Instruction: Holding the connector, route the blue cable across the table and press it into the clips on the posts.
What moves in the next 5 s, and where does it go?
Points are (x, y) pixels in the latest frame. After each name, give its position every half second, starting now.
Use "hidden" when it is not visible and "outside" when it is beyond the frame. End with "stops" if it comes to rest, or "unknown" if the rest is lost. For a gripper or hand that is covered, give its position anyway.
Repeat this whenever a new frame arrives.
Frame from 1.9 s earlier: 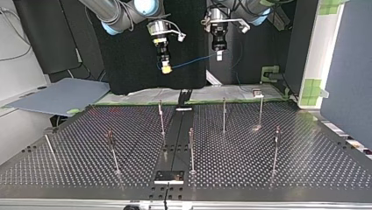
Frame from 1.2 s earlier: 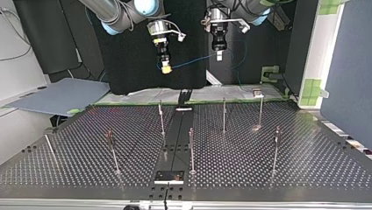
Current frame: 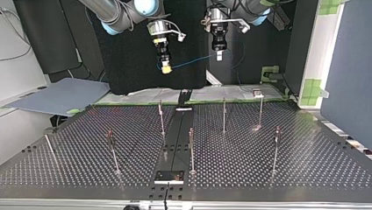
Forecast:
blue cable with connector: (214, 55) (214, 55) (213, 55) (214, 55) (213, 55) (214, 55) (214, 55) (215, 56) (218, 57) (221, 58) (222, 65)
robot's left gripper: (219, 60) (219, 60) (219, 60) (219, 60) (219, 60) (220, 60) (221, 60) (221, 60) (221, 59) (234, 54) (241, 69)
robot's right gripper: (167, 69) (167, 69) (167, 69) (167, 69) (167, 69) (167, 69) (167, 69) (174, 65) (173, 56) (179, 67) (187, 79)

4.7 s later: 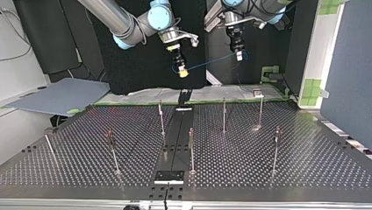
blue cable with connector: (223, 58) (221, 70) (223, 81) (229, 89) (240, 95) (251, 101) (253, 108) (253, 116) (253, 124) (254, 128) (256, 130)
robot's left gripper: (240, 59) (244, 75) (256, 84) (269, 92) (280, 98) (296, 103) (291, 117) (291, 128) (296, 135) (294, 142) (296, 143)
robot's right gripper: (183, 72) (187, 83) (185, 89) (192, 96) (199, 104) (210, 110) (212, 117) (212, 125) (213, 128) (211, 130) (207, 133)

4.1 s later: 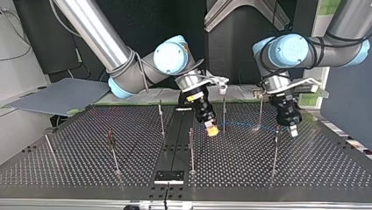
blue cable with connector: (253, 126) (255, 128) (257, 130) (259, 132) (259, 131) (259, 131) (259, 131) (257, 130) (256, 130) (256, 132) (256, 133)
robot's left gripper: (295, 135) (293, 142) (296, 142) (297, 138) (287, 119) (280, 111) (274, 117) (265, 126) (263, 137) (261, 144) (262, 147)
robot's right gripper: (213, 128) (209, 132) (207, 133) (208, 132) (208, 132) (207, 131) (207, 131) stops

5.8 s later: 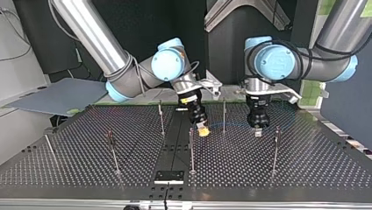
blue cable with connector: (256, 124) (256, 115) (257, 107) (258, 102) (259, 101) (259, 100) (255, 103) (251, 106) (253, 107) (253, 106) (255, 102)
robot's left gripper: (259, 136) (253, 123) (248, 106) (243, 95) (239, 99) (241, 104) (242, 112) (243, 122) (244, 123) (241, 118) (242, 106)
robot's right gripper: (204, 129) (201, 115) (197, 106) (197, 99) (194, 103) (191, 103) (185, 107) (181, 114) (179, 116) stops

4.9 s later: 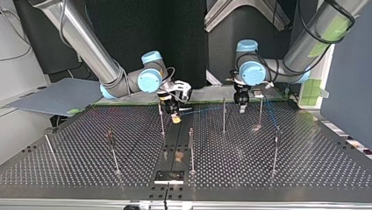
robot's left gripper: (241, 108) (238, 102) (227, 95) (209, 95) (205, 104) (205, 109) (206, 117) (208, 120) (209, 119) stops
robot's right gripper: (177, 116) (178, 116) (177, 114) (176, 115) (172, 115) (171, 115) (171, 115) (171, 116) (171, 116) (171, 116) (170, 120)

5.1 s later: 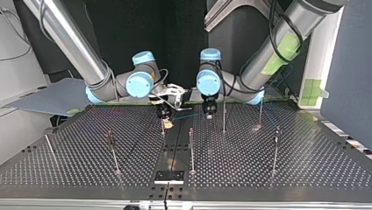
blue cable with connector: (250, 104) (248, 107) (241, 109) (233, 113) (234, 120) (234, 126) (232, 132) (228, 137) (225, 141) (222, 137) (220, 133)
robot's left gripper: (210, 118) (209, 118) (207, 116) (204, 117) (201, 127) (207, 135) (214, 145) (211, 154) (212, 154) (210, 146) (205, 136)
robot's right gripper: (169, 121) (167, 119) (160, 121) (151, 126) (148, 129) (151, 130) (153, 137) (143, 141) (135, 144) (130, 144) (128, 144)

